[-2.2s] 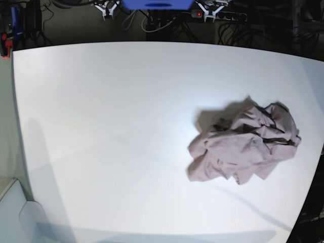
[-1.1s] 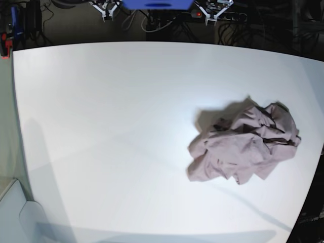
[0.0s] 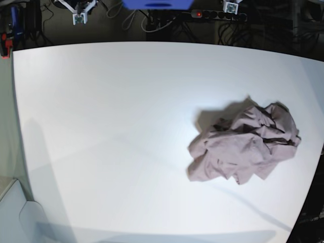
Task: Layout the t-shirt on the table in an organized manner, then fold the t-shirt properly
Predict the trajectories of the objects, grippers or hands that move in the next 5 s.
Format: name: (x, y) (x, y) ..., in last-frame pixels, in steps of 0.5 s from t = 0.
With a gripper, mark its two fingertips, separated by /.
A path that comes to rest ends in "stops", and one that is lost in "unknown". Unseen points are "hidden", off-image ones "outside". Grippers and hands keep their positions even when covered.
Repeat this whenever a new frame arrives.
mauve t-shirt: (246, 144) (246, 144) (246, 144) (246, 144) (246, 144) (246, 144) (246, 144) (244, 145) (234, 145) stops
robot's left gripper: (220, 3)/(220, 3) (242, 23)/(242, 23) (274, 39)/(274, 39) (292, 42)/(292, 42) (306, 45)/(303, 47) (309, 50)/(301, 55) (309, 50)/(301, 55) (310, 49)/(302, 54) (323, 46)/(314, 50) outside/(321, 59) outside
robot's right gripper: (90, 14)/(89, 14) (84, 38)/(83, 38) (97, 104)/(96, 104) (198, 133)/(194, 135) (241, 127)/(226, 141) (230, 131)/(217, 144) (219, 139)/(219, 140) (221, 186)/(221, 186) outside (201, 180)/(200, 181) (203, 136)/(191, 149)

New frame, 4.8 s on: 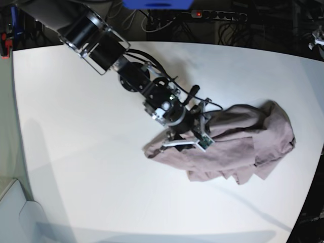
robot's left gripper: outside outside outside/(323, 56) outside outside outside outside outside outside outside outside
robot's right gripper: (207, 136)/(195, 147) (190, 145)/(177, 157) (185, 143)/(172, 155) (187, 145)/(174, 157) (187, 147)/(174, 159) (180, 150)/(180, 151) (179, 175)/(179, 175) (181, 154)/(175, 160) (182, 148)/(172, 159) (180, 152)/(170, 163) (179, 156)/(173, 161)

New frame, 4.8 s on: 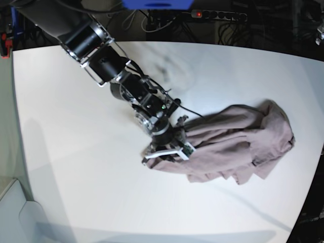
mauve t-shirt: (230, 145) (230, 145) (224, 150) (183, 152) (150, 154) (149, 152) (147, 151) (145, 151) (177, 141) (190, 134) (195, 133)
robot's left gripper: outside outside outside outside (317, 113)/(305, 120) (264, 156)/(247, 159) (236, 151)/(220, 155) (220, 148)/(219, 149) (265, 173)/(264, 173) (287, 146)/(286, 146) (278, 104)/(277, 104)
robot's right gripper: (178, 155)/(173, 161) (177, 161)/(176, 162) (135, 202)/(134, 203) (52, 189)/(50, 188) (35, 144)/(31, 143) (37, 130)/(27, 125) (37, 129)/(27, 125) (33, 135)/(23, 131) (15, 149)/(5, 144) (67, 141)/(55, 140) (110, 149)/(99, 152)

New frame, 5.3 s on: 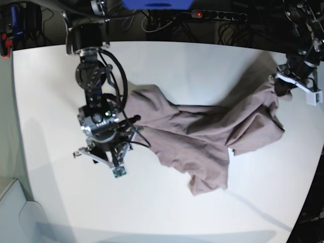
mauve t-shirt: (197, 133) (201, 129) (201, 129) (193, 126) (171, 115) (170, 114) (170, 114) (170, 113) (166, 115) (143, 125) (116, 133)
robot's left gripper: (279, 94)/(278, 95) (293, 91)/(292, 91) (293, 91)/(292, 91) (293, 92)/(292, 92) (288, 97)/(287, 98) (286, 97)/(285, 98) (283, 92)/(282, 92) (293, 85)/(272, 86) (295, 83)/(274, 85) (295, 96)/(274, 98) (280, 112)/(259, 114)
robot's right gripper: (120, 155)/(110, 158) (148, 139)/(135, 148) (141, 142)/(128, 150) (129, 143)/(129, 143) (75, 149)/(74, 149) (84, 157)/(83, 157) (147, 161)/(135, 168) (145, 164)/(131, 173) (131, 161)/(120, 166) (86, 163)/(84, 163) (64, 174)/(63, 174)

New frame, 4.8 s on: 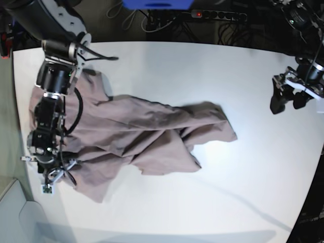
mauve t-shirt: (116, 133) (114, 133) (112, 134) (110, 134) (110, 134) (121, 129) (150, 115) (177, 97) (184, 94) (190, 91) (185, 92)
robot's left gripper: (293, 108)/(273, 111) (274, 114)/(253, 115) (276, 112)/(255, 113) (249, 136)/(227, 136) (230, 132)/(214, 134) (221, 124)/(220, 124) (267, 105)/(267, 105) (296, 80)/(296, 80) (306, 76)/(305, 76) stops
robot's right gripper: (57, 174)/(56, 174) (57, 167)/(51, 167) (103, 168)/(89, 173) (132, 139)/(119, 147) (113, 133)/(100, 141) (109, 132)/(96, 140) (111, 139)/(98, 146) (150, 156)/(138, 166) (168, 154)/(157, 164) (158, 154)/(146, 161) (139, 157)/(138, 158)

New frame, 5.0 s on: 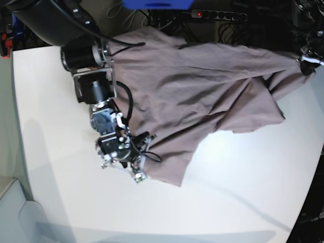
mauve t-shirt: (185, 92) (154, 102) (143, 104) (138, 105) stops
robot's left gripper: (305, 74)/(305, 74) (292, 71)/(292, 71) (275, 84)/(275, 84) (248, 99)/(247, 99) (255, 82)/(246, 79) (276, 74)/(266, 70) (265, 100)/(256, 99) (250, 115)/(235, 115) (234, 124)/(218, 123) (231, 122)/(222, 122) (243, 120)/(234, 121)
robot's right gripper: (139, 157)/(138, 158) (79, 173)/(78, 173) (55, 166)/(54, 166) (56, 161)/(56, 161) (56, 161)/(55, 161) (56, 158)/(55, 158) (57, 153)/(56, 153) (58, 148)/(57, 148) stops

